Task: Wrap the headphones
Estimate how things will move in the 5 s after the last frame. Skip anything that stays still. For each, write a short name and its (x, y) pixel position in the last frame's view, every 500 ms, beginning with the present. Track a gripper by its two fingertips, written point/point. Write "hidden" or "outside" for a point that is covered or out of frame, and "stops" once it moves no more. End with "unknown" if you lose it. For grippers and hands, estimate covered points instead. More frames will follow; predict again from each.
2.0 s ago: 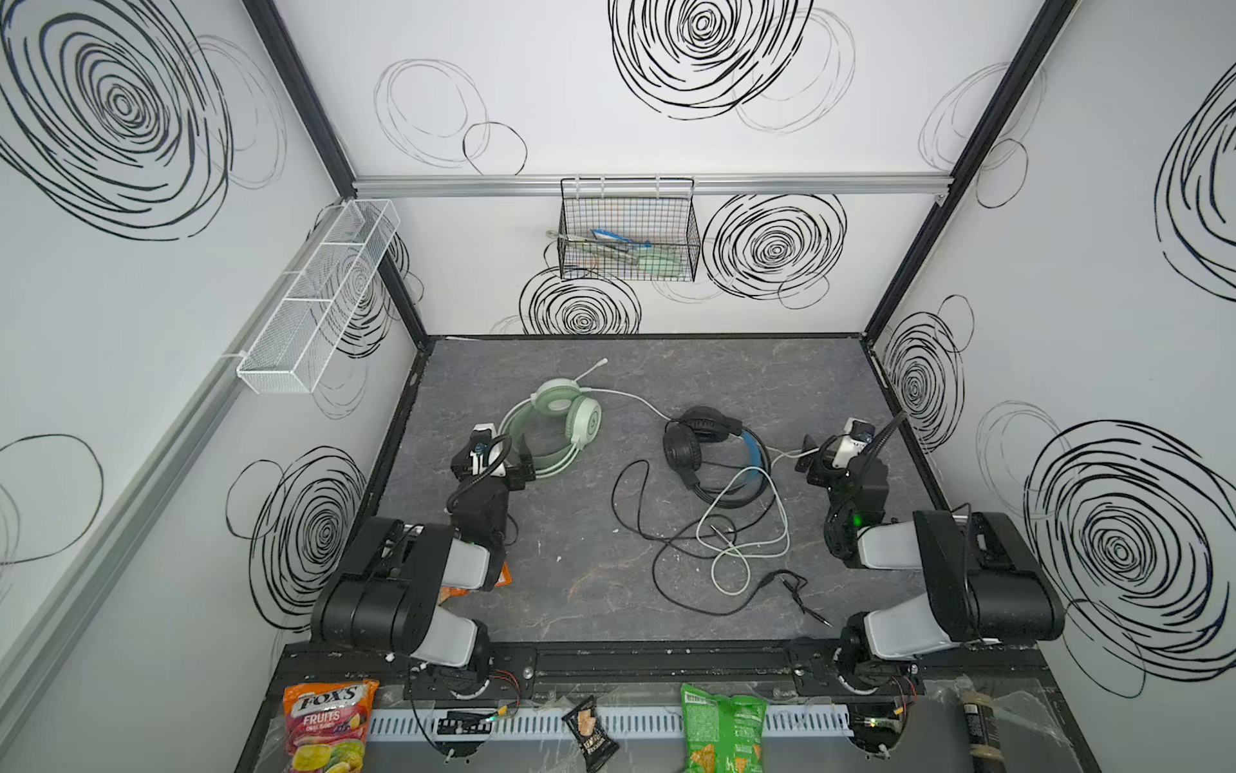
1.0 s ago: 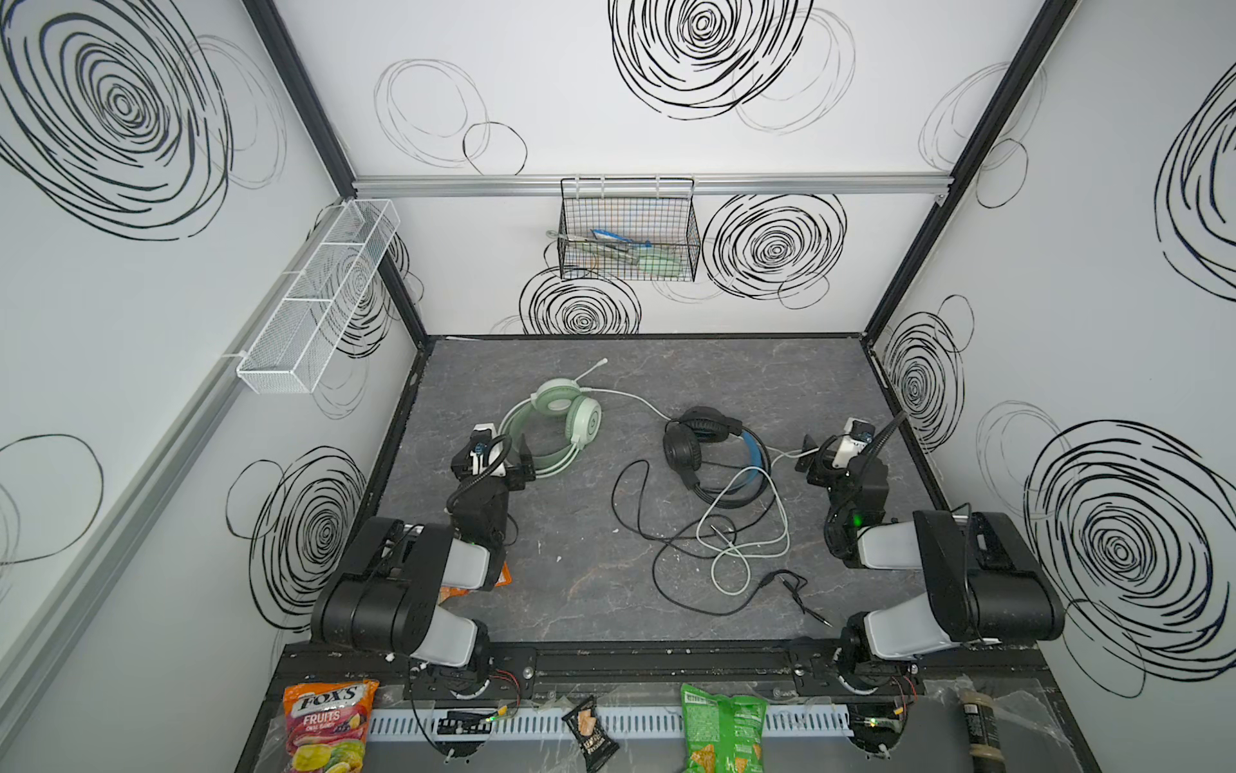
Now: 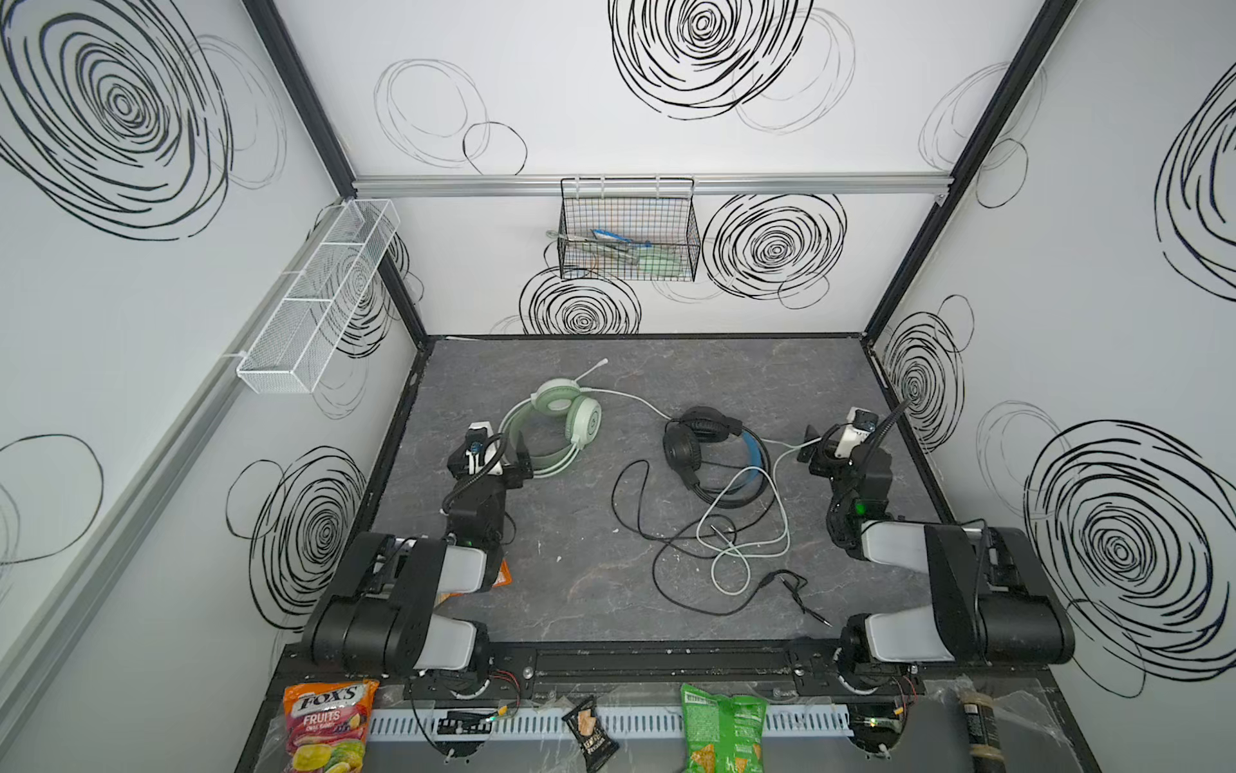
left gripper: (465, 443)/(518, 435) (458, 429)/(510, 421) (475, 410)/(516, 402) (522, 394)/(548, 391) (524, 394)/(542, 395) (528, 394)/(545, 396) (529, 393)/(547, 395) (529, 391)/(547, 393) (524, 392)/(540, 397) (522, 409)/(537, 418) (519, 426)/(534, 437)
right gripper: (803, 443)/(811, 429) (798, 425)/(805, 410) (784, 417)/(788, 404) (736, 421)/(734, 403) (720, 424)/(718, 404) (716, 417)/(710, 398) (723, 412)/(714, 392) (719, 405)/(710, 383) (708, 405)/(696, 381) (697, 409)/(686, 385) (695, 411)/(684, 388)

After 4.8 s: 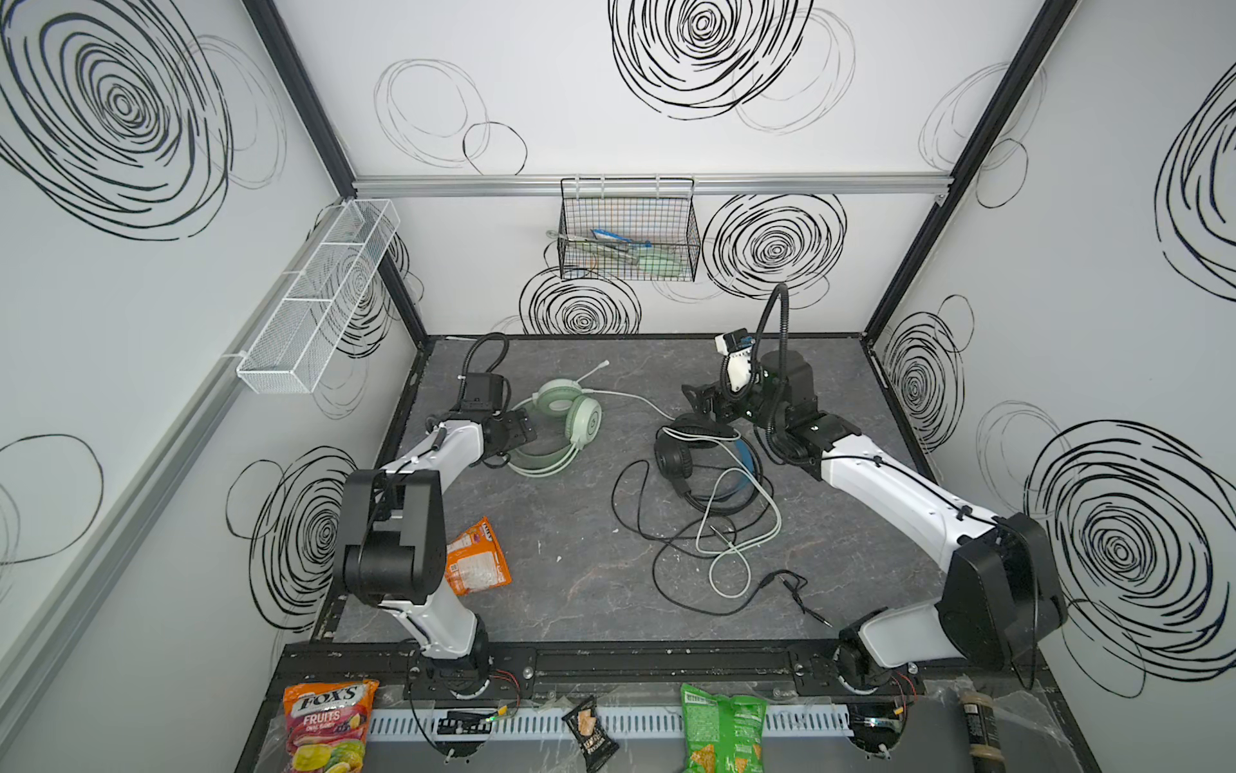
mint green headphones with cable: (552, 427) (552, 427) (555, 427) (579, 429) (599, 431) (603, 431) (603, 431) (606, 433) (592, 392) (588, 338) (596, 367)
left gripper: (519, 419)/(535, 429) (519, 437)/(533, 448) (519, 442)/(532, 451) (536, 441)/(545, 450) (552, 438)/(560, 447) (558, 438)/(566, 447) (560, 439)/(568, 449) (560, 440)/(568, 449) (542, 390)/(550, 399) (529, 342)/(537, 354) (528, 359)/(536, 371)
right gripper: (695, 410)/(684, 386) (695, 414)/(684, 390) (699, 409)/(688, 386) (702, 409)/(691, 386) (704, 411)/(691, 386) (707, 413)/(694, 389) (713, 415)/(699, 392) (720, 415)/(707, 390) (724, 414)/(711, 390) (732, 426)/(719, 403) (719, 460)/(712, 439)

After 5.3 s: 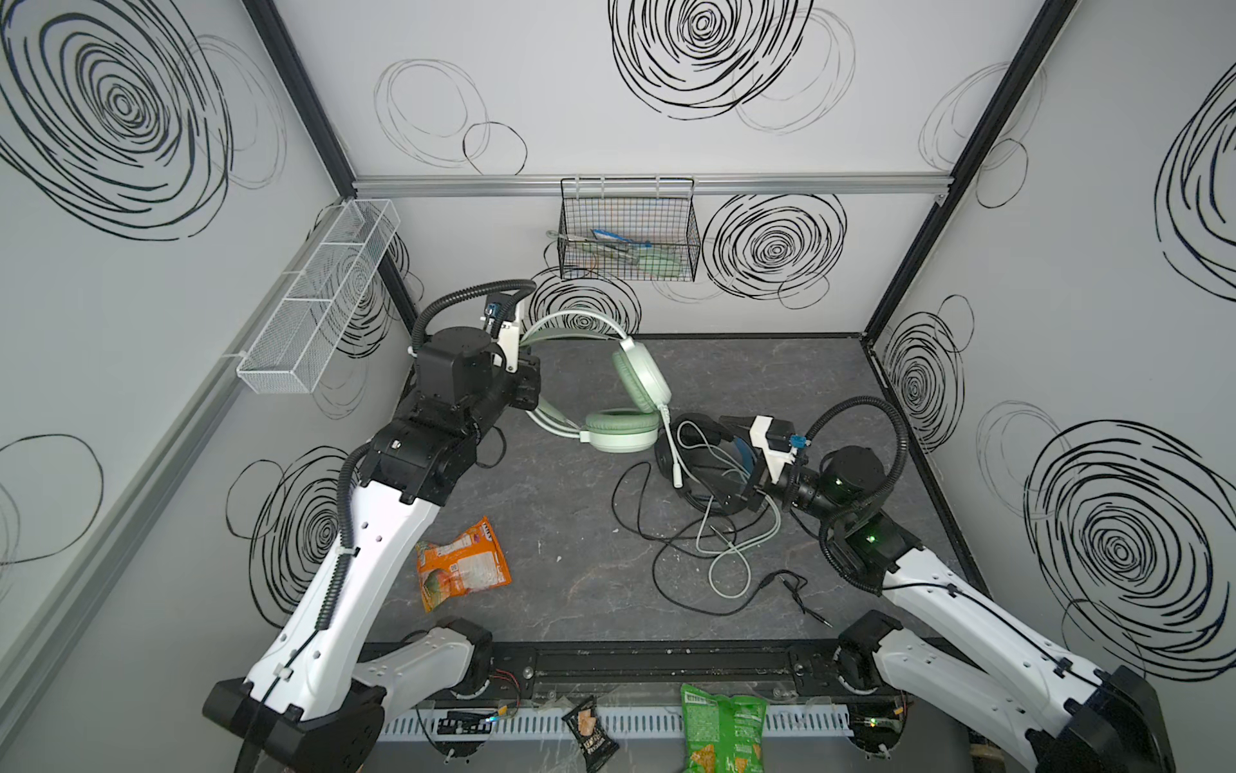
mint green headphones with cable: (601, 385) (608, 379) (612, 361) (615, 338) (613, 327) (604, 317) (590, 318) (571, 334) (559, 367) (549, 382) (521, 331)
left gripper: (527, 369)/(535, 381) (527, 359)/(535, 371) (526, 340)/(533, 352) (522, 319)/(530, 330) (520, 309)/(528, 321) (511, 305)/(519, 317) (502, 314)/(510, 325) (493, 335)/(501, 347) (489, 365)/(497, 377) (481, 381)/(488, 393) (446, 339)/(453, 351)
right gripper: (711, 481)/(707, 460) (697, 497)/(693, 477) (692, 497)/(690, 477) (692, 497)/(690, 478) (693, 499)/(691, 479) (693, 497)/(691, 478) (706, 480)/(707, 465) (727, 454)/(733, 445) (744, 453)/(751, 446) (756, 465)/(764, 458) (748, 466)/(755, 457)

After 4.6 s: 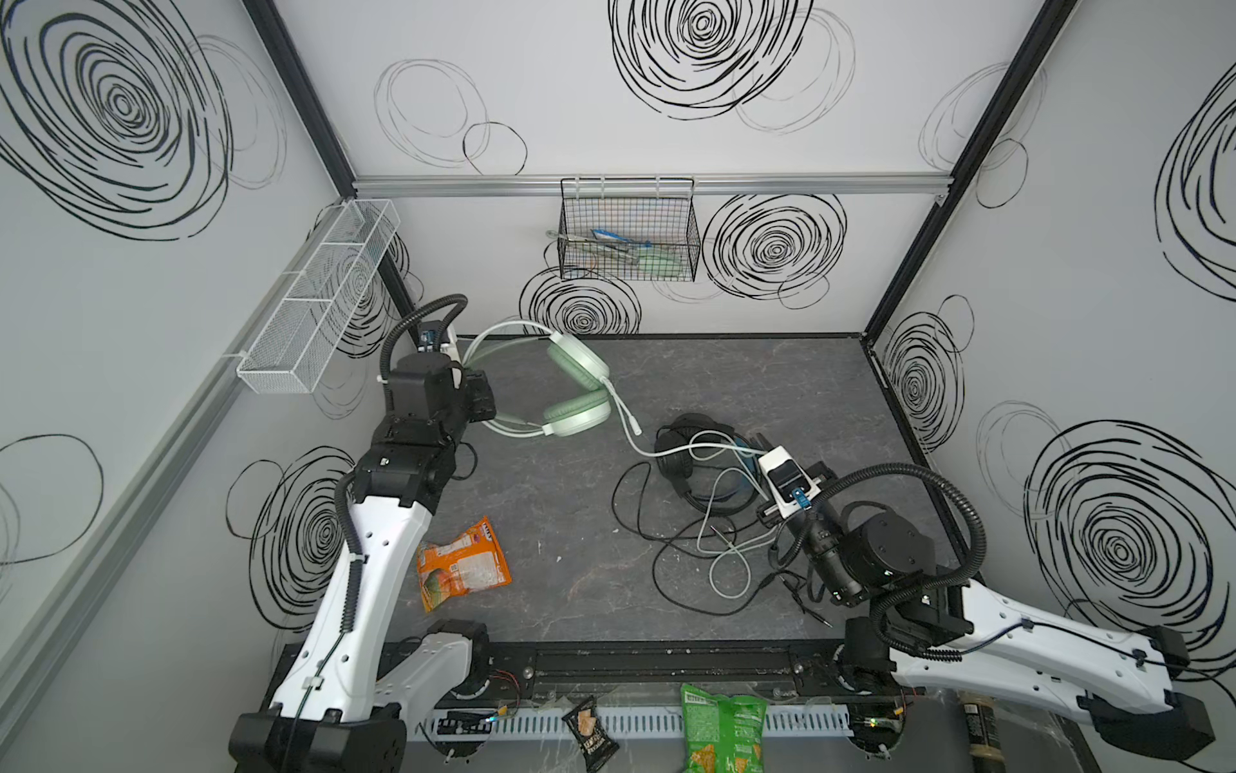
mint green headphones with cable: (543, 381) (513, 313) (509, 275) (526, 265) (531, 252) (535, 250) (537, 251) (546, 312) (560, 364) (577, 412) (597, 455)
left gripper: (477, 381)/(485, 392) (434, 324)/(442, 336) (418, 286)/(426, 296) (422, 262)/(433, 272) (422, 245)/(433, 254) (427, 243)/(439, 252) (430, 244)/(442, 254) (454, 309)/(464, 318) (478, 358)/(487, 368) (502, 400)/(510, 410) (528, 434)/(535, 443)
right gripper: (761, 466)/(769, 458) (743, 466)/(750, 457) (714, 479)/(718, 469) (686, 495)/(689, 483) (676, 494)/(680, 483) (672, 492)/(676, 482) (687, 480)/(691, 471) (731, 436)/(738, 429) (736, 429)/(744, 423) (723, 440)/(729, 434) (709, 451)/(715, 445)

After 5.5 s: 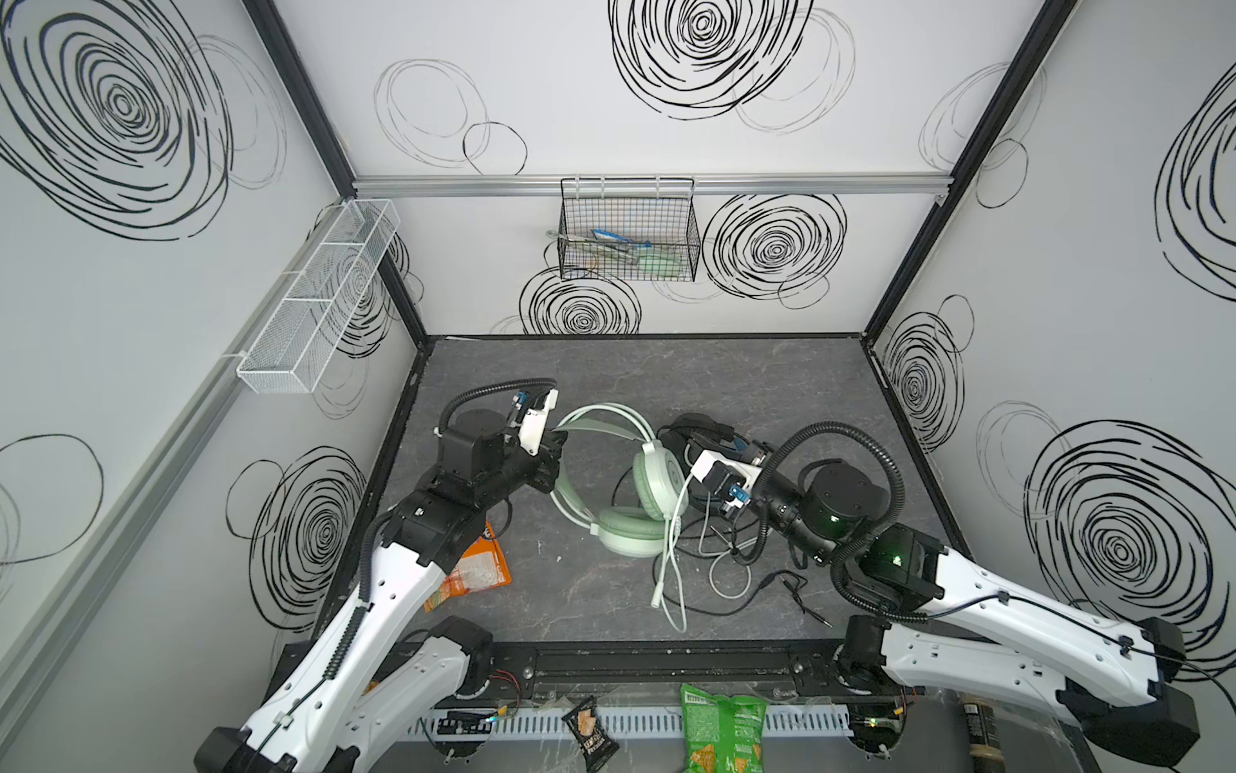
mint green headphones with cable: (624, 485) (630, 501) (638, 522) (648, 534) (654, 531) (654, 521) (652, 511) (650, 499) (644, 477) (636, 460) (623, 440)
left gripper: (556, 443)/(564, 452) (567, 449)/(575, 458) (581, 459)/(589, 469) (594, 460)/(602, 470) (601, 455)/(609, 464) (602, 445)/(609, 455) (600, 433)/(608, 443) (598, 420)/(605, 430) (593, 405)/(600, 415) (586, 395)/(594, 404) (574, 388)/(581, 397)
right gripper: (695, 460)/(701, 454) (678, 446)/(684, 440) (673, 428)/(679, 423) (681, 421)/(687, 415) (686, 427)/(691, 422) (686, 436)/(692, 430) (687, 442)/(693, 436) (688, 447)/(693, 442) (689, 459)/(694, 453) (689, 471)/(694, 465) (684, 479)/(690, 473)

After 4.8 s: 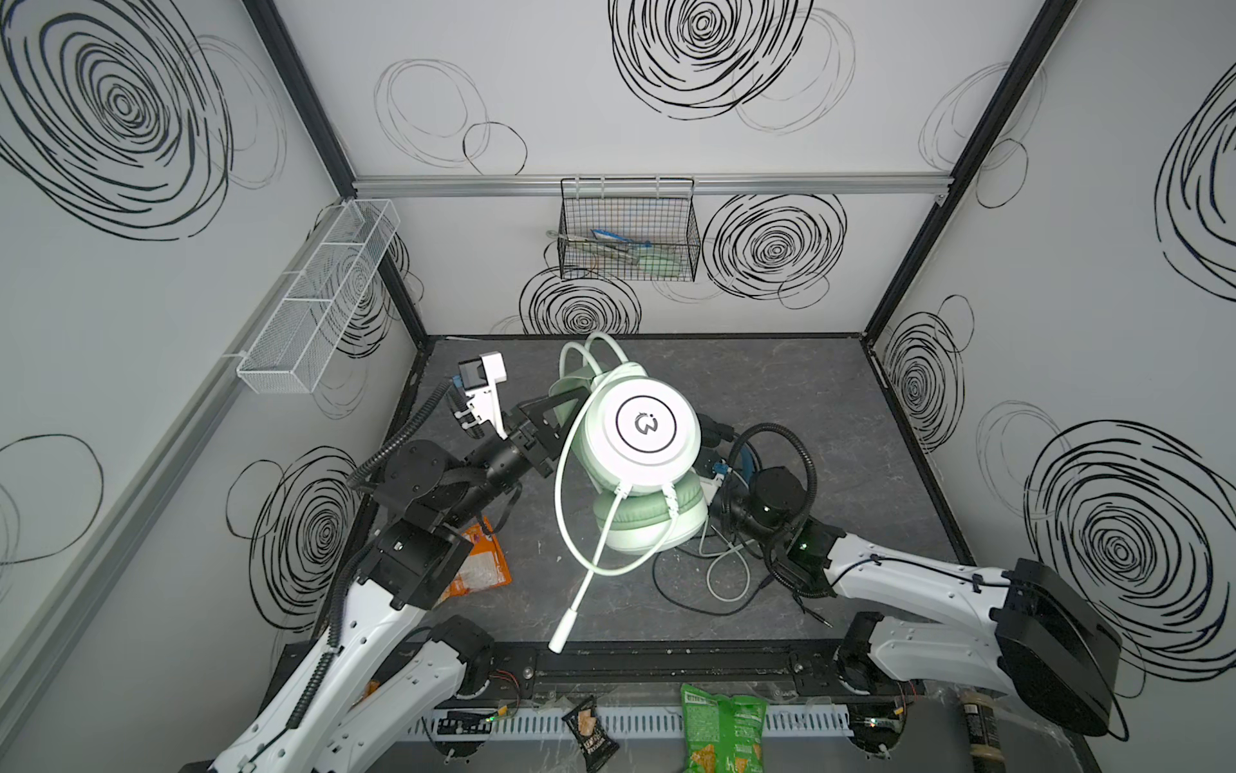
mint green headphones with cable: (630, 450) (614, 425) (605, 402) (600, 382) (598, 391) (603, 405) (603, 421) (619, 460) (629, 489) (632, 505) (633, 506)
left gripper: (581, 388)/(589, 398) (562, 386)/(570, 396) (554, 392)/(562, 402) (536, 388)/(548, 394) (528, 397)/(540, 400) (538, 399)/(549, 403) (562, 404)/(574, 410) (581, 428)/(591, 435) (585, 453)/(595, 460) (577, 465)/(587, 473) (567, 469)/(576, 477)
right gripper: (688, 477)/(693, 472) (680, 481)/(686, 475) (651, 489)/(657, 483) (618, 528)/(625, 523) (596, 552)/(604, 547) (596, 536)/(603, 530) (610, 501)/(618, 495) (647, 488)/(653, 482) (667, 481)/(673, 476) (685, 467)/(690, 461) (702, 455)/(708, 449)

